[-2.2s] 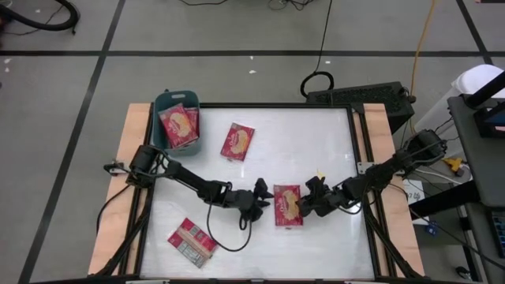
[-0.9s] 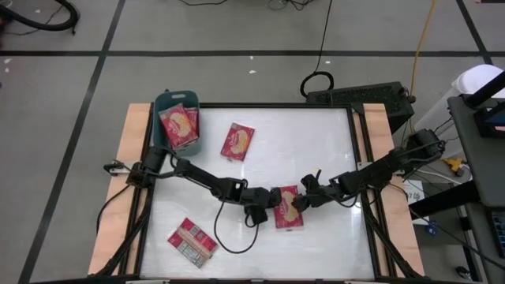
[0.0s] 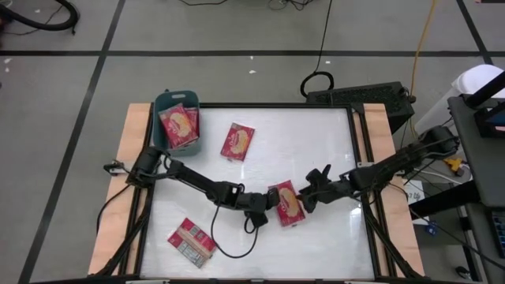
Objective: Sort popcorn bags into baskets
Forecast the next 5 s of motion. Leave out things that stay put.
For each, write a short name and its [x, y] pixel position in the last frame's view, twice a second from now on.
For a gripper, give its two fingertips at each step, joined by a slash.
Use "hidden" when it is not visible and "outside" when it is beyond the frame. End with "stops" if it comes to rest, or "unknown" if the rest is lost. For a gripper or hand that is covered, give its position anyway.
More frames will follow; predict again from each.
red popcorn bag: [286, 204] [283, 208] [278, 207] [273, 202] [276, 200] [276, 182] [269, 177] [264, 168] [266, 163] [267, 162] [266, 158]
robot's left gripper: [277, 204]/[277, 204] [273, 208]/[273, 208] [264, 212]/[264, 212] [260, 202]/[260, 202] [263, 199]/[263, 200] [248, 174]/[250, 182] [242, 153]/[245, 154] [247, 157]/[250, 158] [247, 164]/[249, 167] [241, 151]/[244, 156] [255, 154]/[260, 162]
robot's right gripper: [296, 196]/[299, 192] [293, 201]/[293, 194] [294, 205]/[293, 197] [283, 204]/[284, 195] [282, 201]/[282, 201] [286, 181]/[286, 181] [278, 178]/[278, 178] [272, 170]/[272, 170] [274, 165]/[274, 165] stops

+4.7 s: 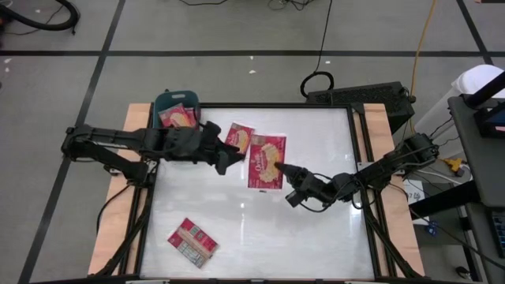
red popcorn bag: [267, 162] [266, 156] [265, 155] [226, 127] [182, 112] [172, 117] [170, 124] [171, 127] stops
robot's left gripper: [240, 149]/[246, 156] [257, 153]/[260, 159] [258, 152]/[258, 153] [221, 126]/[222, 126] [179, 108]/[181, 109] [169, 115]/[171, 116] [164, 115]/[168, 116] [159, 112]/[168, 114] [186, 117]/[192, 120] [217, 129]/[221, 133] [225, 144]/[228, 149]
robot's right gripper: [275, 163]/[275, 163] [274, 159]/[275, 159] [273, 159]/[274, 158] [272, 165]/[278, 154] [275, 174]/[280, 162] [276, 177]/[282, 165] [277, 177]/[282, 165] [277, 177]/[282, 165] [274, 172]/[280, 161] [256, 147]/[262, 139] [238, 144]/[241, 139]

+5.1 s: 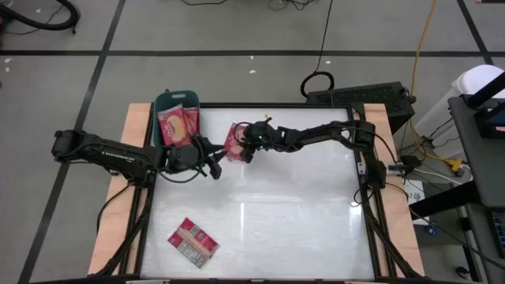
red popcorn bag: [238, 142] [244, 153] [251, 163] [251, 163] [252, 163] [257, 166] [262, 170] stops
robot's left gripper: [225, 146]/[228, 151] [230, 153]/[233, 158] [230, 154]/[233, 159] [233, 150]/[236, 154] [238, 148]/[242, 151] [241, 162]/[244, 166] [250, 169]/[251, 174] [250, 169]/[248, 175] [256, 167]/[249, 174] [261, 170]/[253, 174] [259, 175]/[256, 177]
robot's right gripper: [238, 144]/[241, 140] [248, 153]/[250, 150] [257, 178]/[258, 175] [271, 176]/[273, 173] [282, 177]/[283, 175] [278, 178]/[279, 176] [279, 179]/[281, 175] [279, 173]/[282, 169] [278, 178]/[281, 174] [277, 174]/[279, 171] [274, 178]/[274, 177]

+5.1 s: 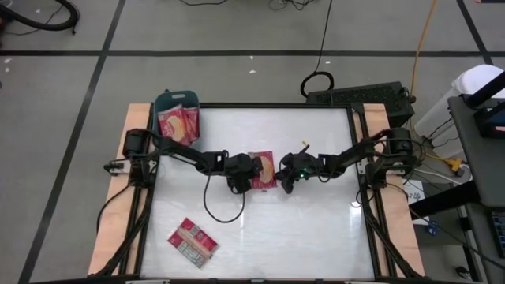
red popcorn bag: [262, 170] [263, 177] [264, 183] [264, 188] [266, 190] [273, 192] [276, 182] [272, 172] [266, 167] [265, 166] [250, 145]
robot's left gripper: [259, 176]/[257, 177] [260, 178]/[259, 179] [259, 188]/[258, 189] [259, 193]/[258, 194] [260, 186]/[259, 189] [251, 168]/[253, 180] [248, 163]/[250, 169] [250, 165]/[252, 171] [256, 166]/[257, 172] [256, 163]/[256, 164] [242, 144]/[242, 145]
robot's right gripper: [274, 179]/[274, 177] [275, 179]/[276, 175] [281, 191]/[281, 178] [271, 191]/[272, 183] [272, 188]/[272, 188] [279, 190]/[279, 190] [283, 183]/[283, 183] [277, 175]/[277, 175] [271, 168]/[271, 169] [270, 168]/[270, 168] [272, 168]/[273, 164]

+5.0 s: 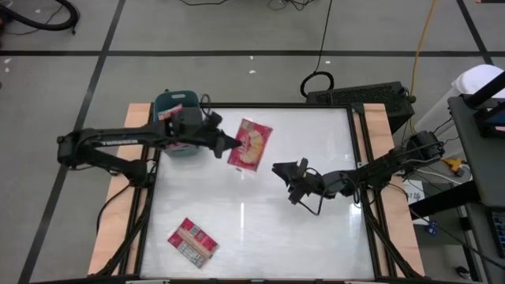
red popcorn bag: [250, 145] [211, 127] [181, 118] [168, 122] [166, 129] [168, 129] [171, 128] stops
robot's left gripper: [242, 144]/[242, 145] [204, 121]/[204, 121] [173, 117]/[174, 117] [163, 120]/[164, 120] [162, 118]/[168, 119] [156, 124]/[162, 124] [171, 128]/[171, 128] [178, 124]/[179, 124] [205, 149]/[205, 150] [206, 194]/[206, 195] [191, 241]/[191, 241]
robot's right gripper: [272, 168]/[273, 164] [276, 173]/[279, 166] [279, 179]/[282, 171] [280, 183]/[282, 175] [280, 183]/[282, 175] [280, 183]/[282, 175] [280, 183]/[282, 175] [280, 183]/[282, 175] [280, 189]/[283, 180] [281, 203]/[282, 195] [265, 214]/[267, 205]

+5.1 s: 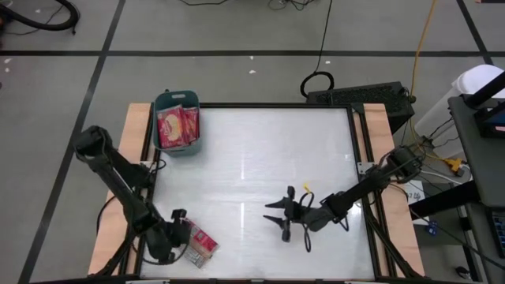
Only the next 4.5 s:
red popcorn bag: [194, 243] [210, 229] [216, 222] [217, 222] [221, 220] [225, 217] [223, 214] [220, 209] [217, 203] [219, 199]
robot's left gripper: [189, 243]/[189, 243] [212, 220]/[212, 221] [221, 214]/[221, 215] [207, 218]/[207, 218] [215, 213]/[216, 213] [219, 209]/[219, 210] [224, 221]/[224, 222] [215, 222]/[212, 236] [217, 200]/[220, 213] [217, 200]/[218, 202]
robot's right gripper: [264, 215]/[265, 206] [256, 223]/[257, 213] [251, 230]/[251, 220] [241, 239]/[239, 226] [241, 238]/[237, 225] [241, 231]/[239, 224] [239, 226]/[239, 226] [234, 214]/[234, 214] [230, 205]/[230, 205] [234, 192]/[234, 190]

